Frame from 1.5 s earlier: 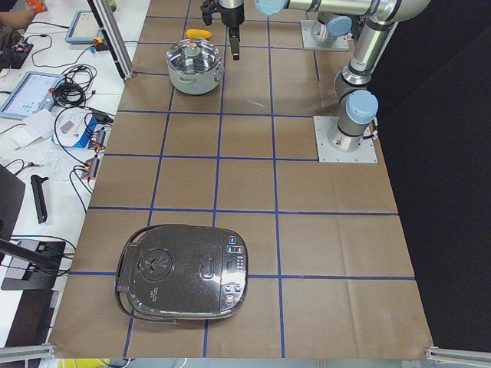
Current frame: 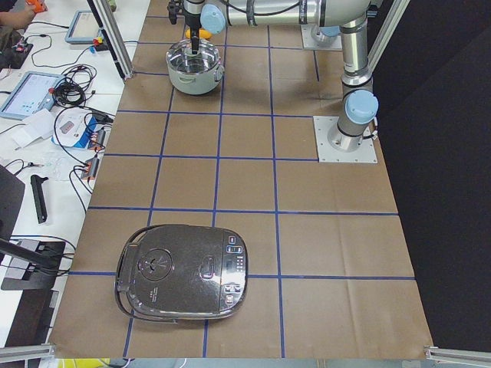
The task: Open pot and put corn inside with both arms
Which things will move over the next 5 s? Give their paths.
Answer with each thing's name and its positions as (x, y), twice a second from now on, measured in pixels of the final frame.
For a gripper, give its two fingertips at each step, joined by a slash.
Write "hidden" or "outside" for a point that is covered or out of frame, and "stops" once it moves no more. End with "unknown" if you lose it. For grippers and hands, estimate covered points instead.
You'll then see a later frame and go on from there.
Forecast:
glass pot lid: (193, 56) (193, 56) (193, 56) (193, 55) (192, 54) (186, 73) (186, 104) (189, 126) (190, 133) stops
yellow corn cob: (199, 34) hidden hidden hidden hidden hidden hidden hidden hidden hidden (192, 67)
left gripper: (199, 21)/(199, 13) (198, 26)/(198, 20) (198, 32)/(198, 26) (197, 33)/(197, 28) (195, 18)/(195, 14) (194, 25)/(194, 20) (193, 43)/(193, 38) (193, 57)/(193, 52) (201, 50)/(201, 44) (212, 35)/(212, 28) (222, 22)/(222, 15)
right gripper: (195, 54)/(195, 44) (194, 55)/(194, 45) (192, 55)/(193, 45) (191, 54)/(192, 46) (190, 49)/(190, 44) (181, 69)/(184, 64) (182, 100)/(184, 95) (185, 123)/(187, 118) (198, 112)/(199, 106) (213, 89)/(214, 80) (226, 69)/(226, 58)

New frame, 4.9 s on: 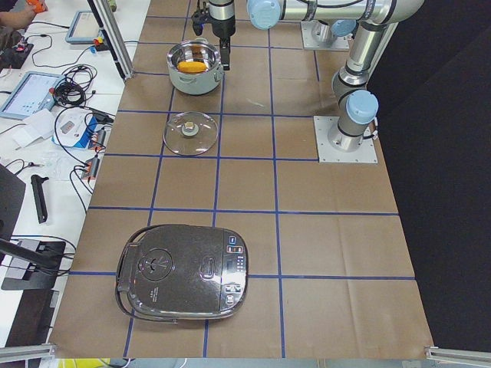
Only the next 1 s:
right gripper: (226, 70)/(226, 59) (230, 66)/(230, 56) (234, 63)/(234, 53)

